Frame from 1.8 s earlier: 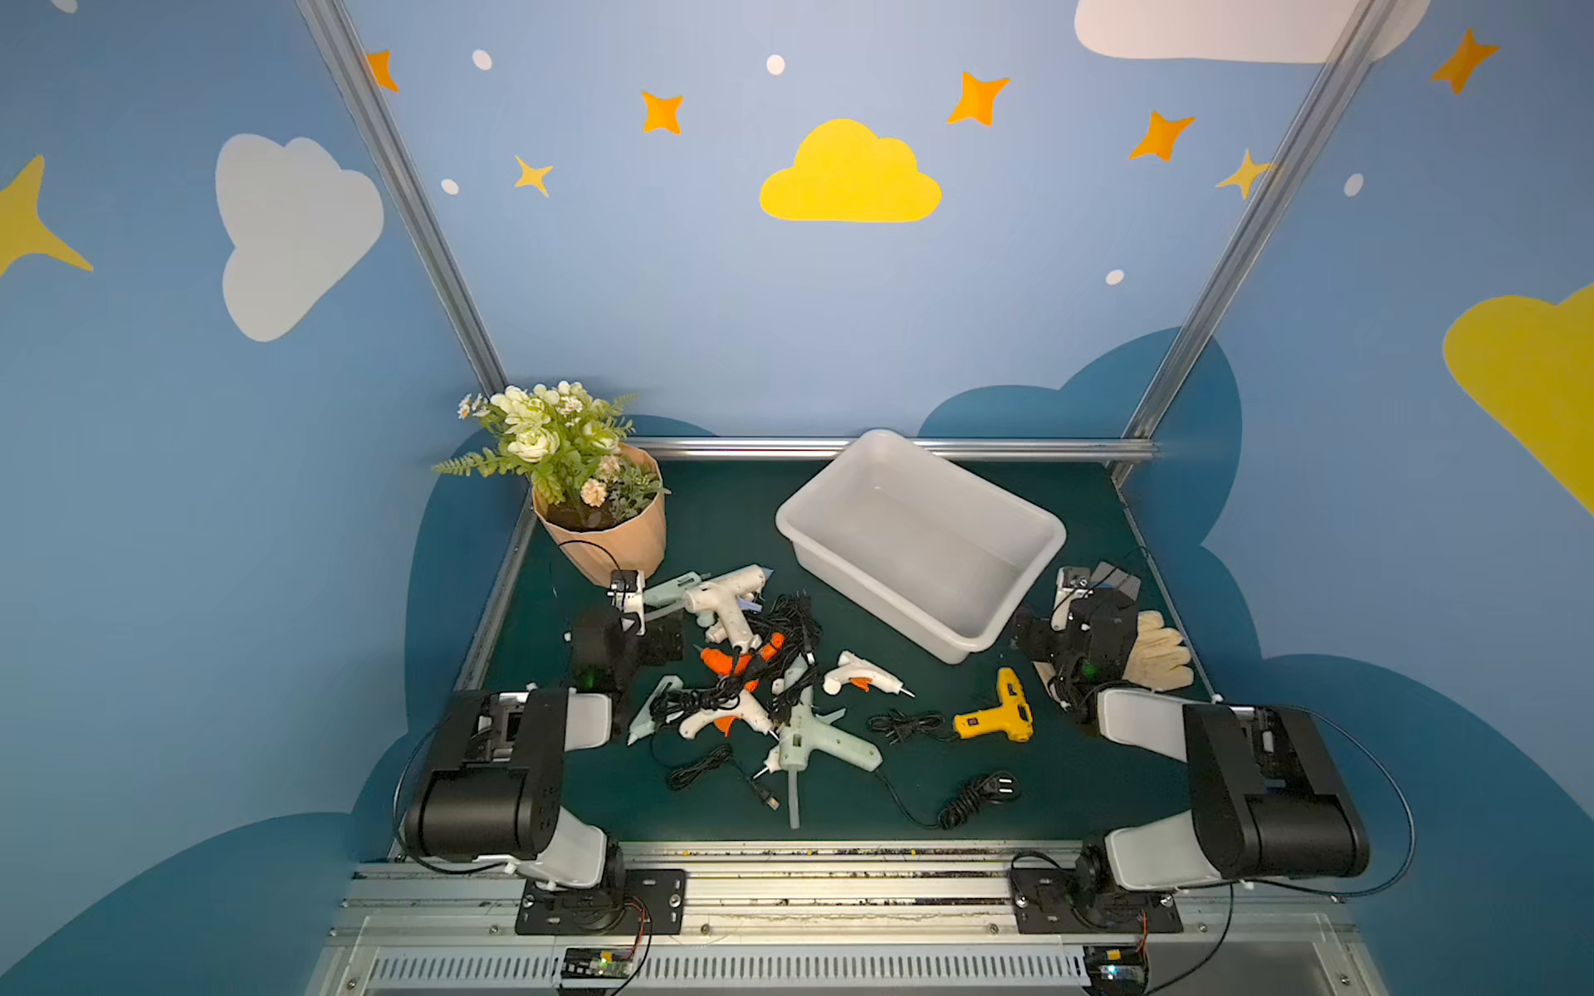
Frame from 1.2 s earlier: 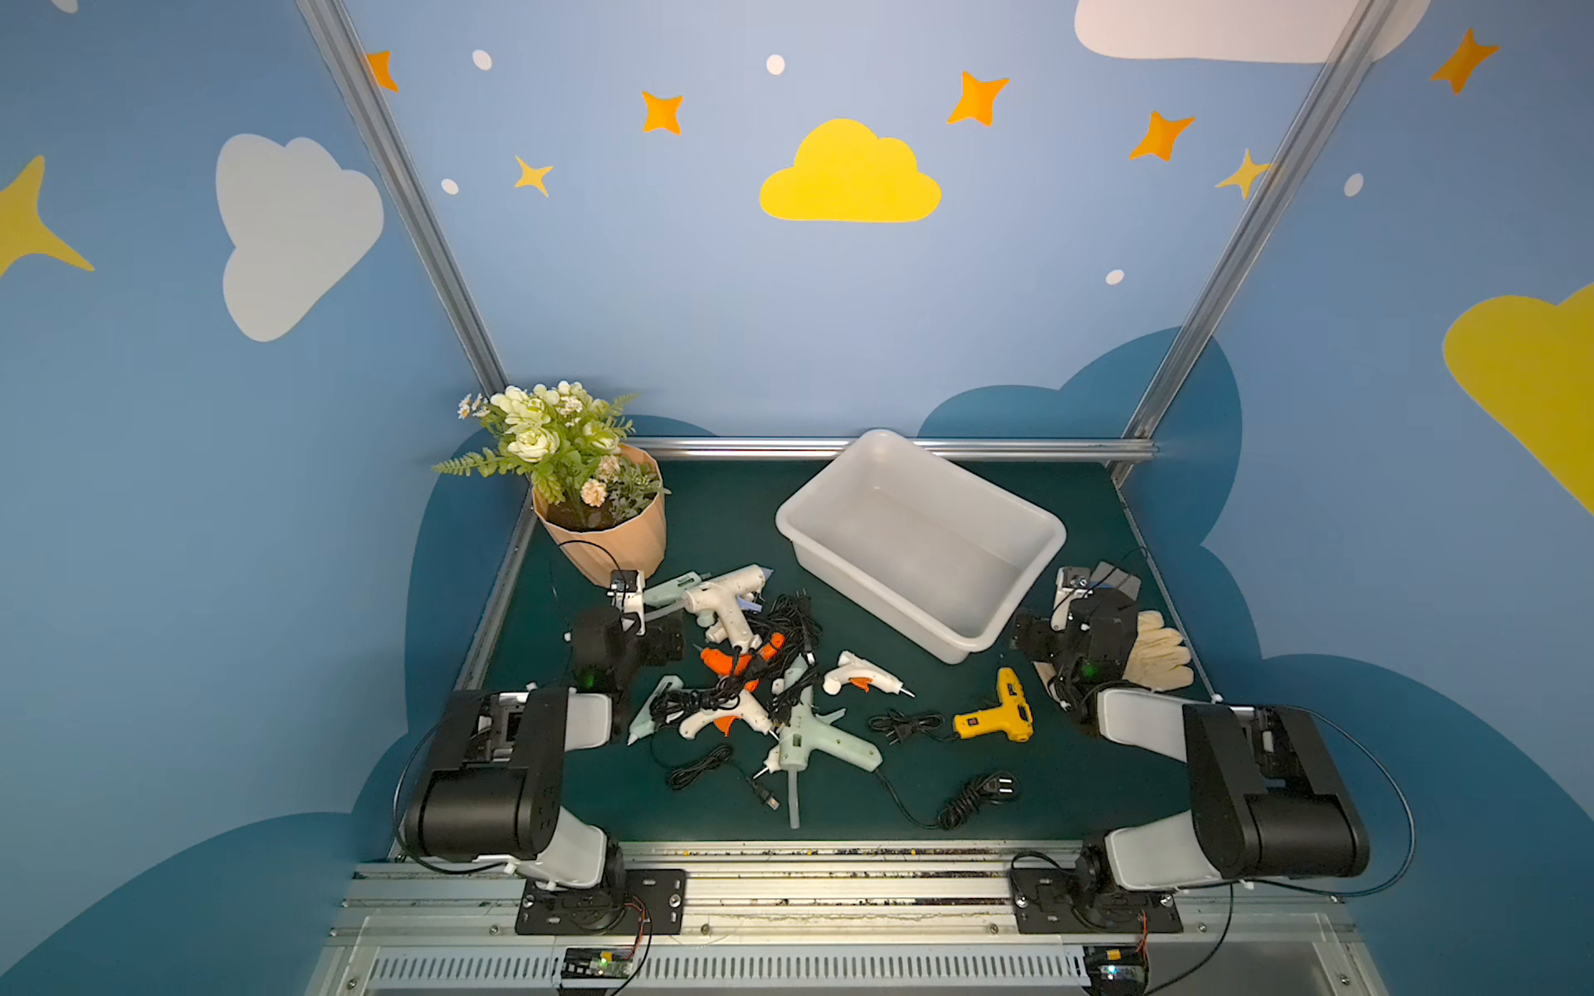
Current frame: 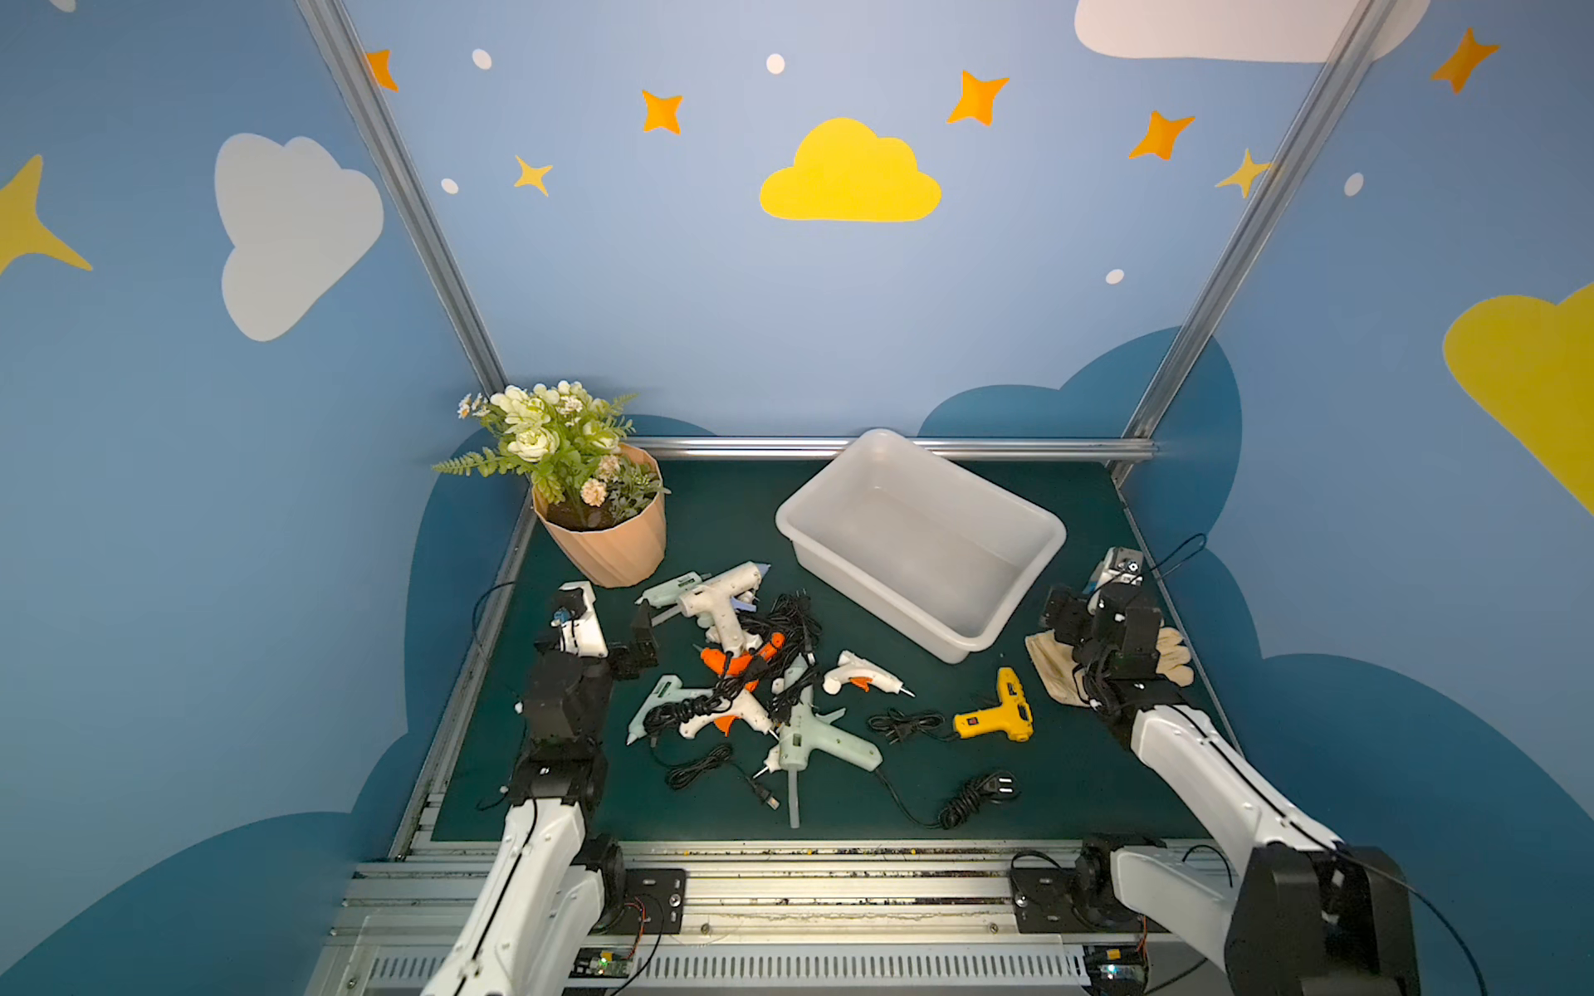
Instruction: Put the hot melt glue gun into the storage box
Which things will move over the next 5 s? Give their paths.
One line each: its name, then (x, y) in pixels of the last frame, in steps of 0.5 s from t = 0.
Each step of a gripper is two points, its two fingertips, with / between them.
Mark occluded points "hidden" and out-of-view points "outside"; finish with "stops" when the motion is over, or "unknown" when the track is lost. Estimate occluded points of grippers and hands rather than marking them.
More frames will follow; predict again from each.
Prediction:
large white glue gun: (725, 600) (725, 600) (725, 600) (725, 600) (726, 599) (737, 574) (777, 547) (804, 547) (812, 548) (853, 475) (931, 435)
robot's left gripper: (579, 610)/(645, 604) (566, 641)/(625, 618) (675, 628)/(730, 614) (714, 625)/(757, 615) (712, 637)/(741, 630) (717, 624)/(735, 621) (751, 587)/(769, 590) (789, 591)/(804, 599) (794, 590)/(809, 597) (715, 563)/(773, 587) (650, 576)/(718, 582)
robot's right gripper: (1062, 588)/(1127, 605) (1026, 604)/(1094, 616) (955, 621)/(1021, 616) (931, 625)/(994, 621) (920, 623)/(982, 620) (901, 623)/(959, 622) (853, 582)/(892, 587) (843, 535)/(868, 544) (840, 537)/(849, 540) (882, 469)/(892, 476) (974, 387)/(985, 396)

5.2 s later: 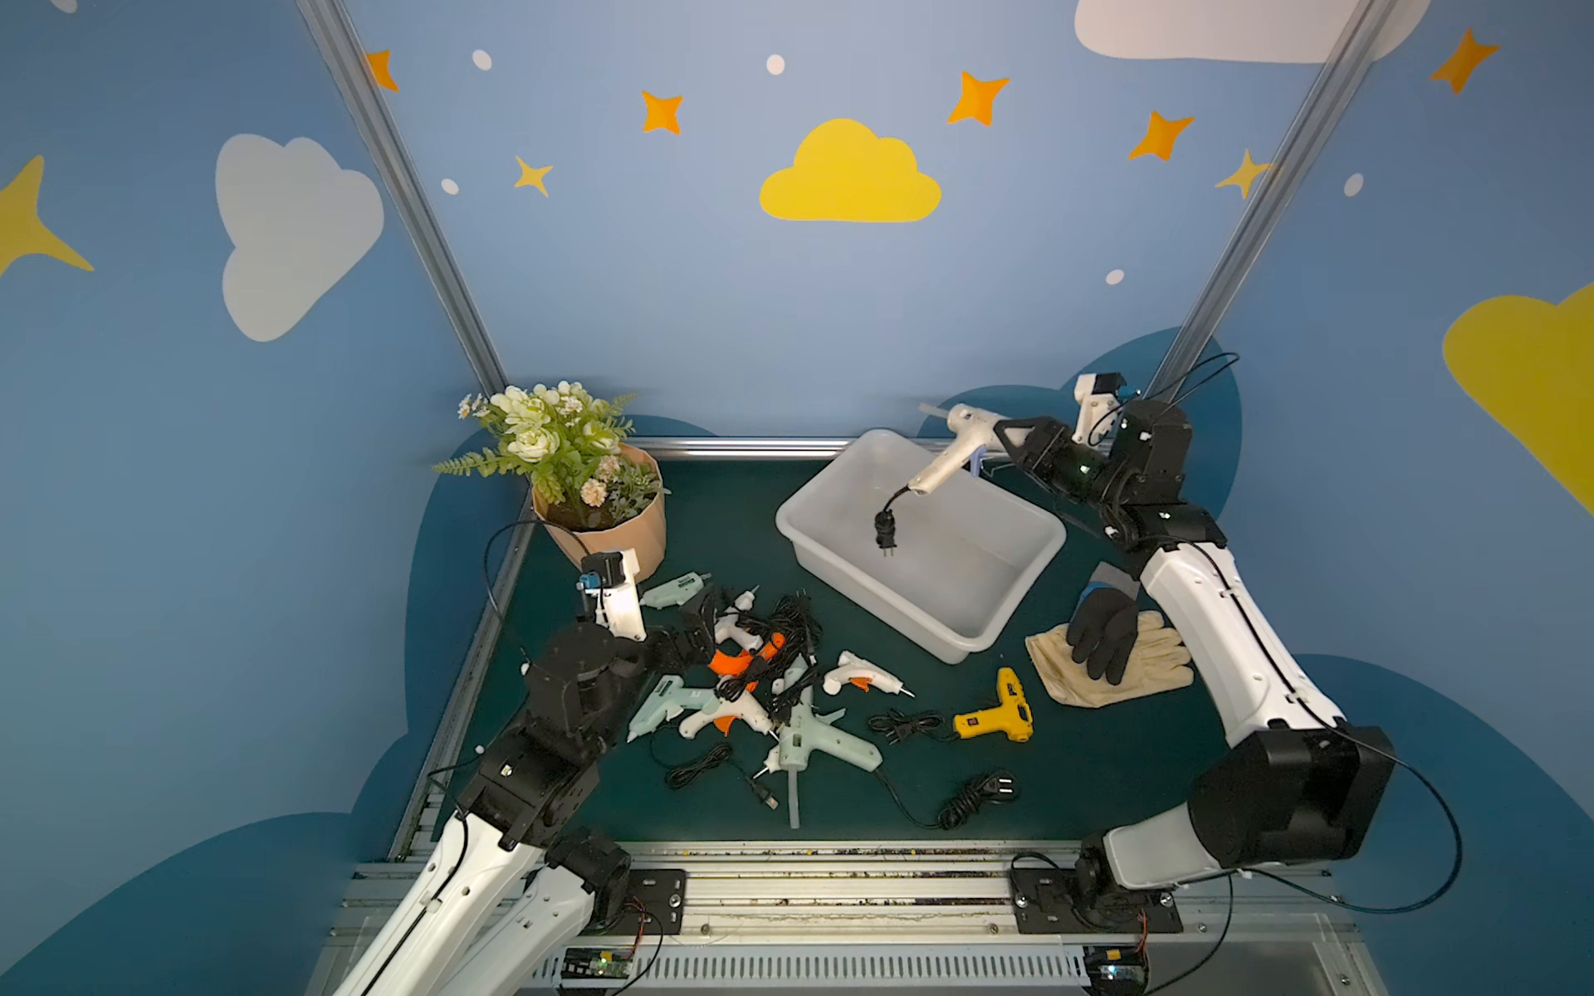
large white glue gun: (966, 441) (941, 533) (904, 540) (918, 554) (929, 560) (929, 560) (929, 560) (929, 560) (929, 560) (929, 560) hidden
small white glue gun with orange trigger: (862, 675) (862, 675) (862, 675) (862, 675) (862, 675) (862, 675) (862, 675) hidden hidden hidden (902, 602)
robot's left gripper: (642, 589)/(710, 589) (643, 618)/(709, 611) (649, 644)/(713, 632) (656, 649)/(717, 636) stops
robot's right gripper: (998, 428)/(1011, 439) (963, 511)/(975, 522) (915, 520)/(929, 529) (925, 544)/(958, 558) (961, 524)/(1016, 535) (893, 619)/(939, 606) (852, 710)/(889, 681) (826, 704)/(853, 664) (836, 658)/(841, 650) (840, 630)/(849, 621) (879, 551)/(891, 546)

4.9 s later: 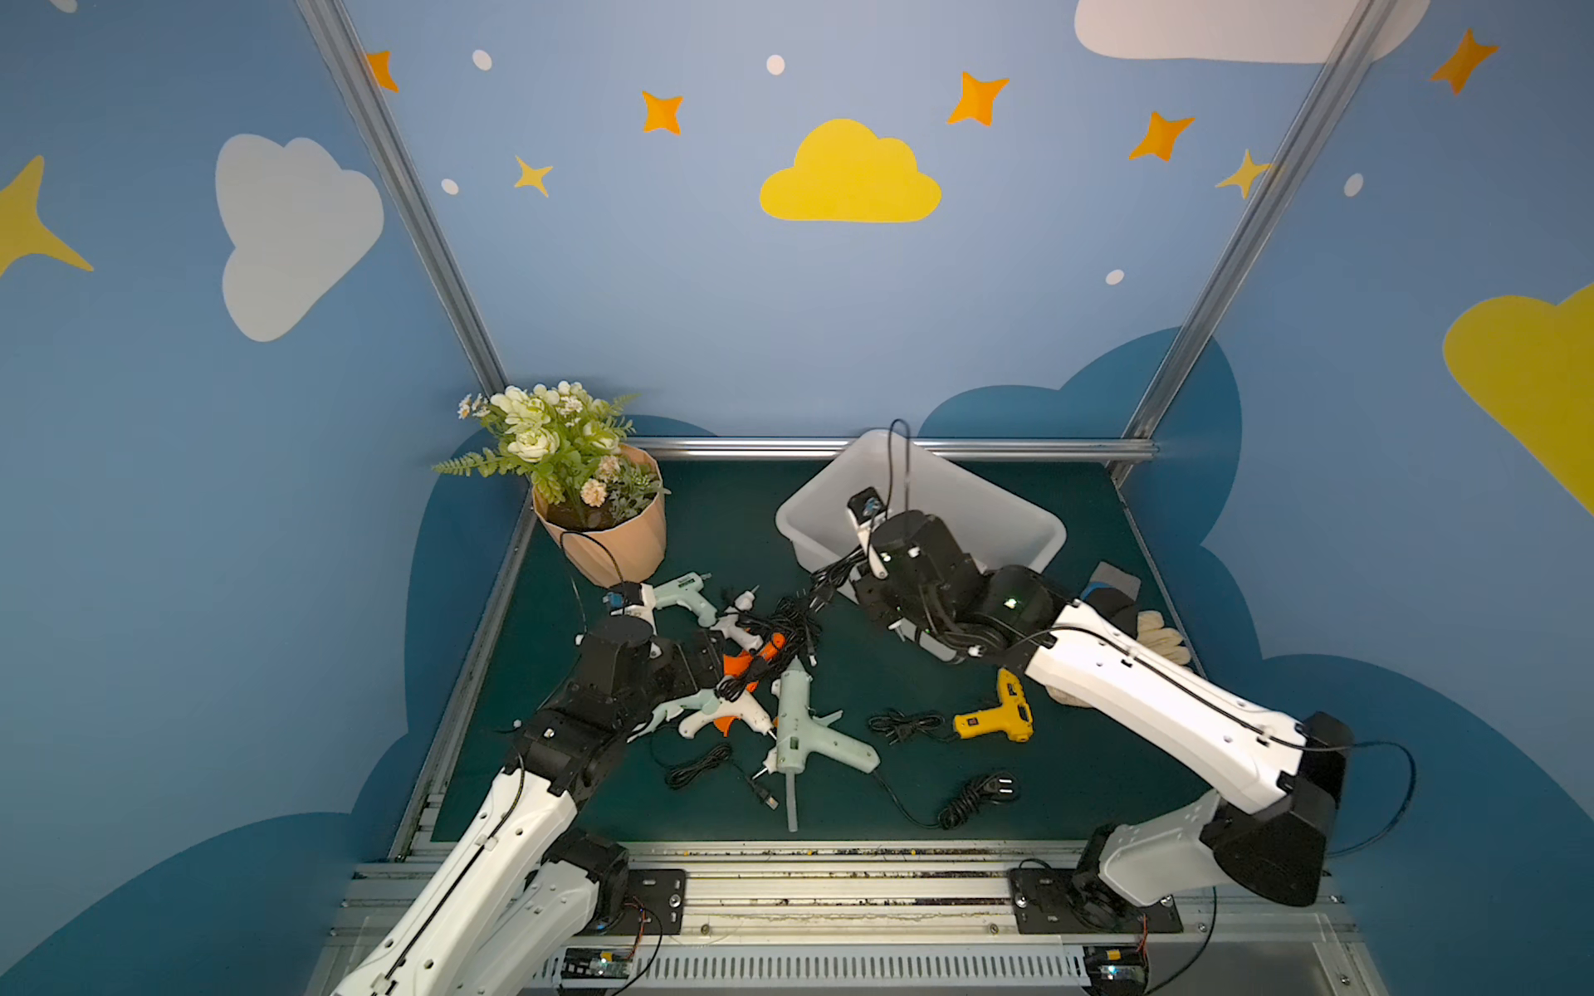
small white glue gun with orange trigger: (897, 615) (939, 518) (912, 525) (896, 536) (889, 543) stops
large mint green glue gun: (812, 730) (812, 730) (812, 730) (812, 730) (812, 730) (812, 730) (812, 730) (812, 730) (812, 730) (820, 717) (827, 701)
robot's left gripper: (663, 653)/(721, 637) (671, 656)/(727, 640) (678, 661)/(733, 645) (681, 662)/(737, 646) (680, 661)/(736, 646) (679, 664)/(735, 648) (677, 668)/(733, 650) (658, 683)/(711, 655) stops
robot's right gripper: (866, 566)/(878, 560) (951, 481)/(963, 483) (927, 496)/(935, 502) (901, 505)/(908, 511) (902, 526)/(920, 538) (911, 525)/(940, 540) (876, 570)/(916, 568) (806, 688)/(849, 676) (777, 708)/(816, 697) (781, 710)/(804, 704) (780, 681)/(805, 672)

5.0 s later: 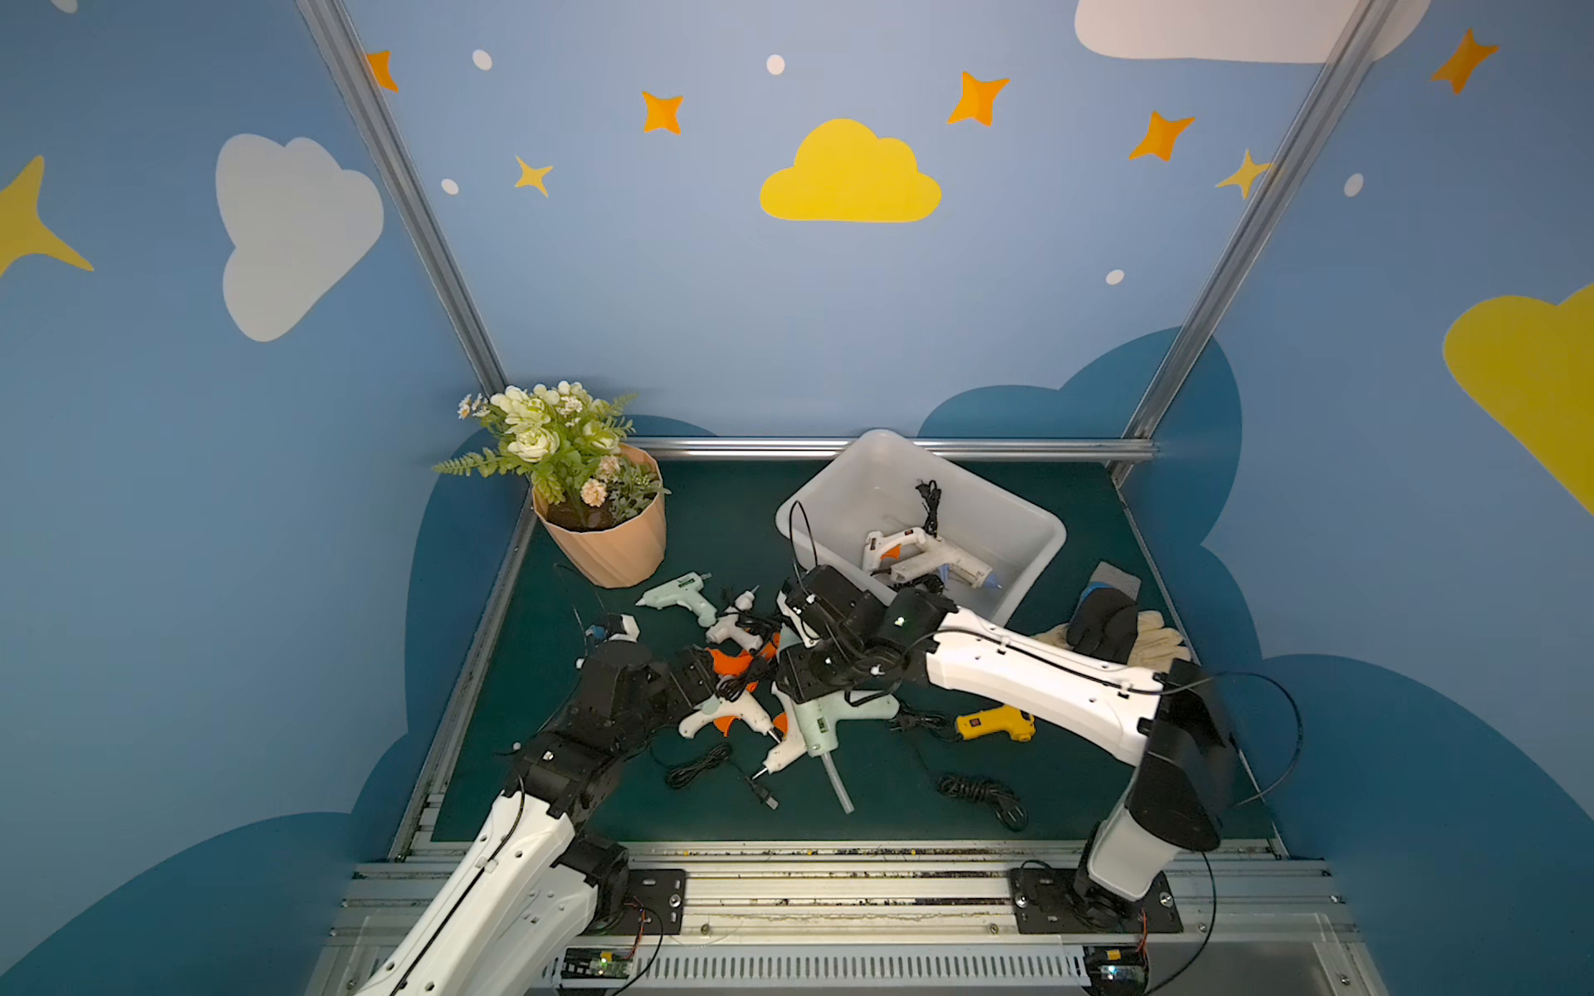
large mint green glue gun: (827, 705) (843, 633) (910, 479) (993, 382) (989, 439) (985, 491) (959, 545) (954, 563) stops
robot's right gripper: (781, 684)/(805, 675) (810, 627)/(833, 614) (882, 436)/(902, 431) (990, 328)/(1002, 340) (975, 398)/(991, 408) (952, 463)/(972, 466) (922, 521)/(943, 521) (917, 536)/(937, 535) (912, 536)/(947, 536) (924, 520)/(979, 522) (989, 614)/(1054, 624)

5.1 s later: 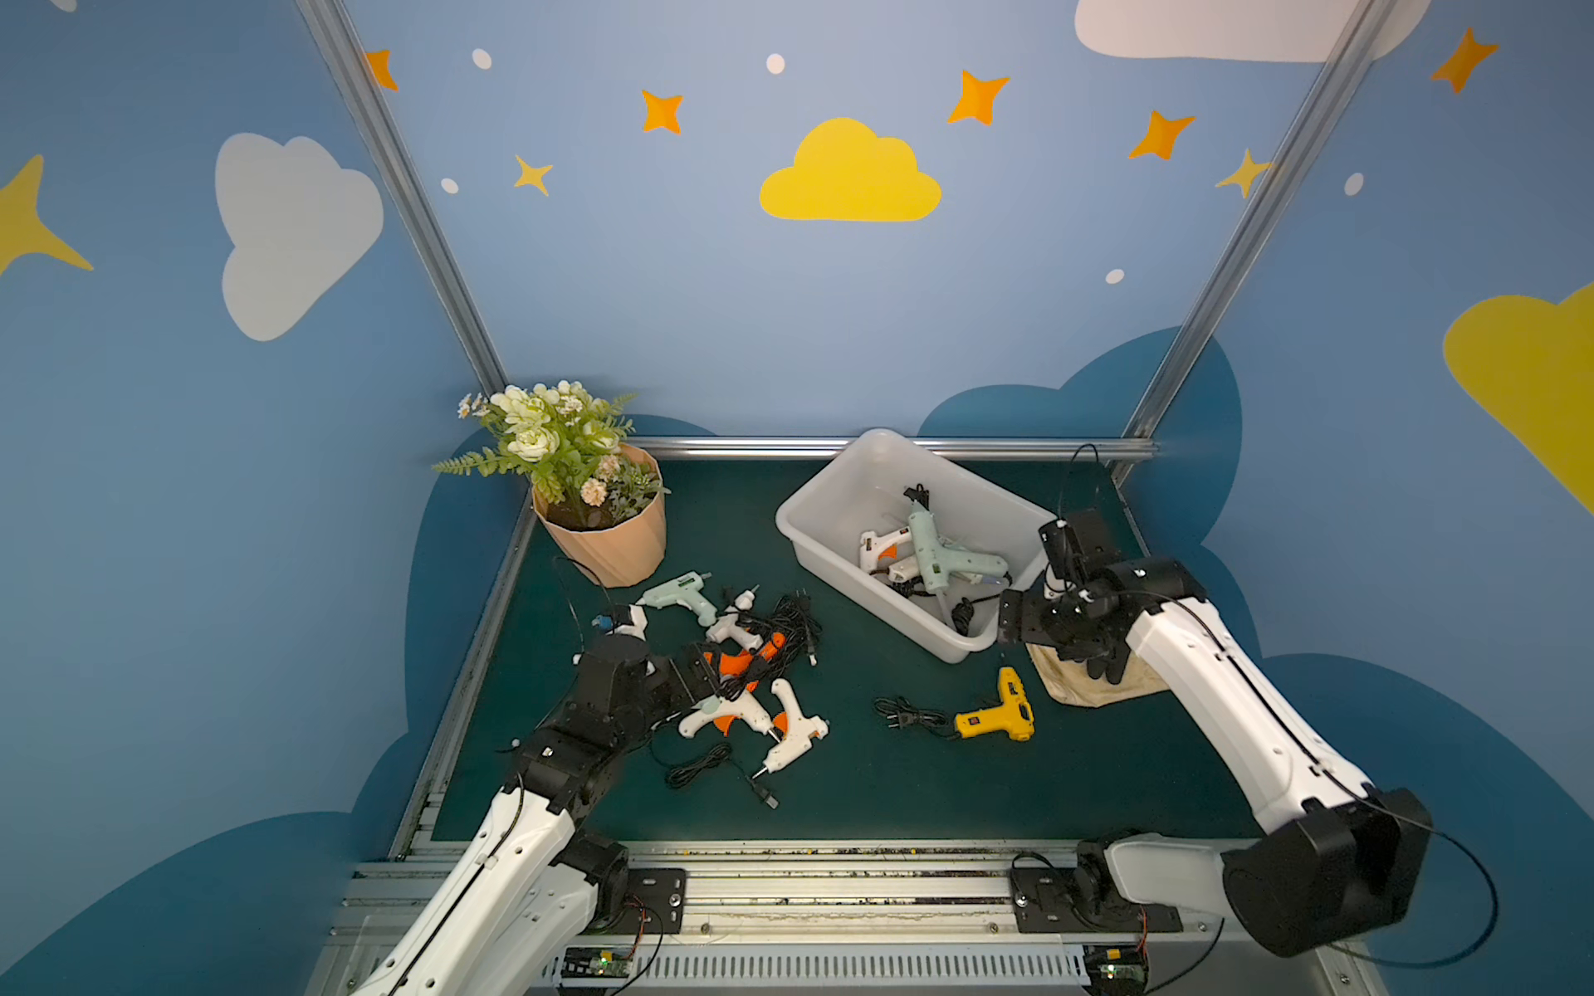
yellow glue gun: (1001, 712) (1001, 712) (1001, 712) (1001, 712) (1008, 708) (1021, 700) (1066, 667) (1029, 560) (968, 542) (907, 524) (883, 527)
robot's right gripper: (1005, 630)/(1072, 642) (1023, 671)/(1074, 694) (1001, 683)/(1040, 702) (997, 690)/(1039, 702) (1009, 698)/(1028, 703) (1028, 670)/(1051, 671) (1085, 625)/(1111, 628) (1048, 521)/(1073, 524) (978, 444)/(999, 445) (907, 472)/(925, 468) (871, 497)/(887, 490)

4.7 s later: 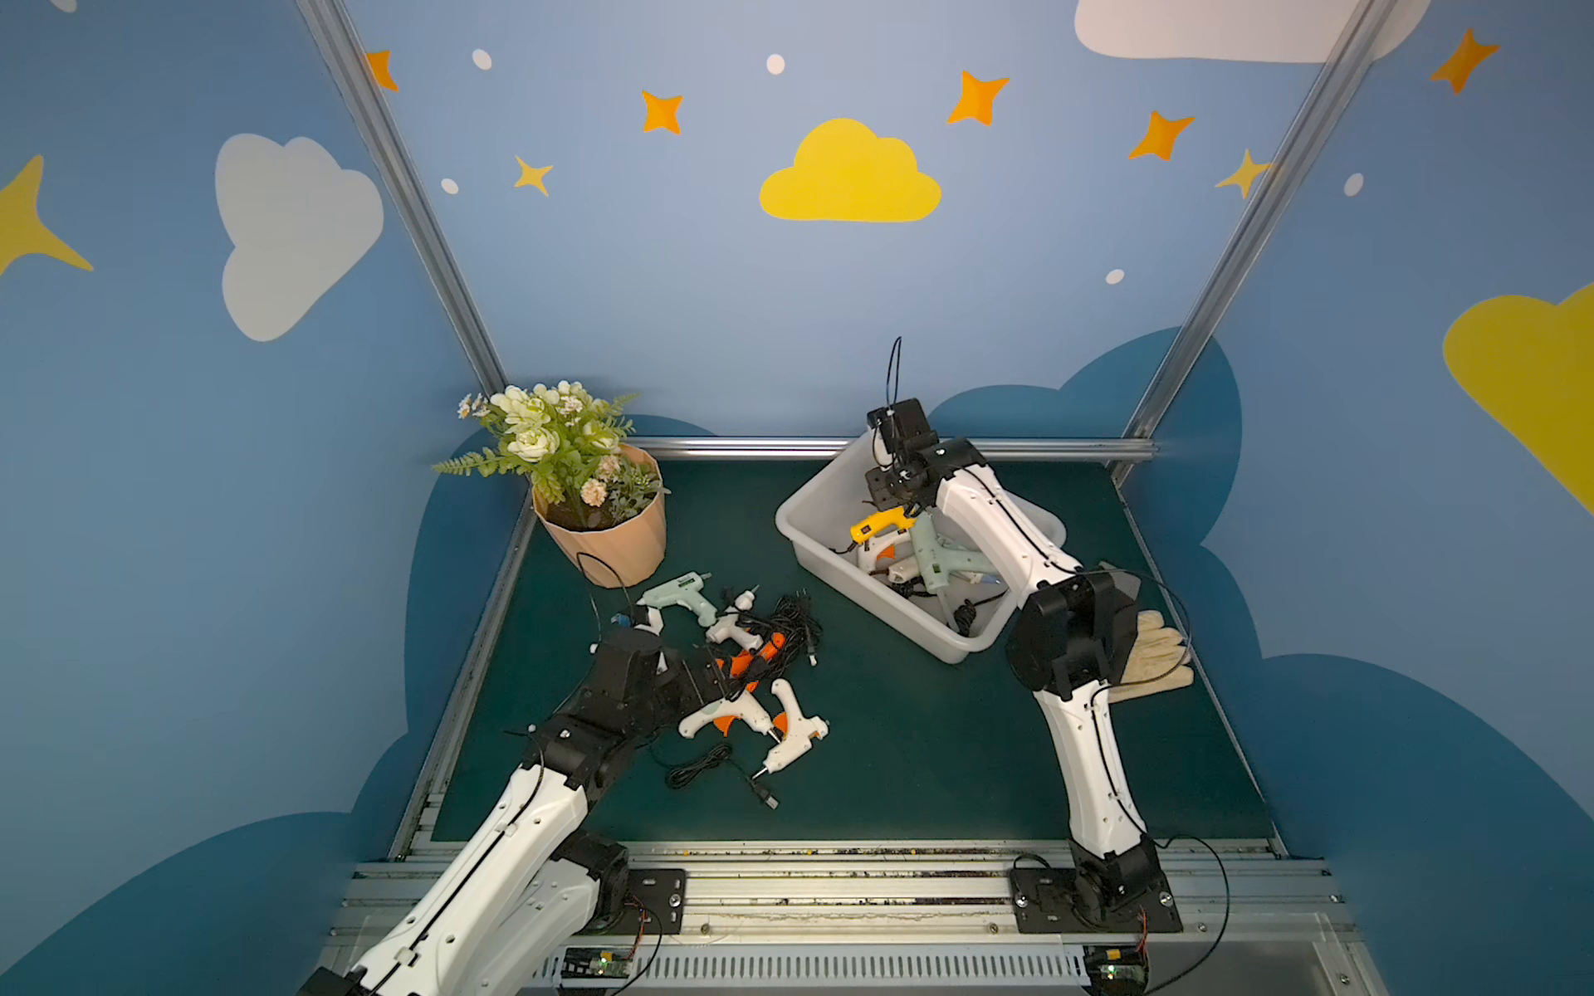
robot's left gripper: (676, 682)/(728, 659) (656, 687)/(711, 661) (645, 696)/(699, 666) (641, 707)/(695, 674) (645, 718)/(687, 679) (672, 723)/(701, 687) (691, 709)/(713, 678) (682, 711)/(702, 685) (685, 702)/(698, 686) (677, 652)/(694, 641) (760, 603)/(777, 611)
robot's right gripper: (883, 488)/(900, 482) (871, 510)/(886, 503) (866, 525)/(897, 515) (868, 499)/(920, 490) (896, 548)/(952, 544) (911, 548)/(969, 547) (914, 555)/(972, 555) (914, 557)/(972, 557) (916, 555)/(974, 556) (951, 523)/(1000, 535) (915, 524)/(944, 538)

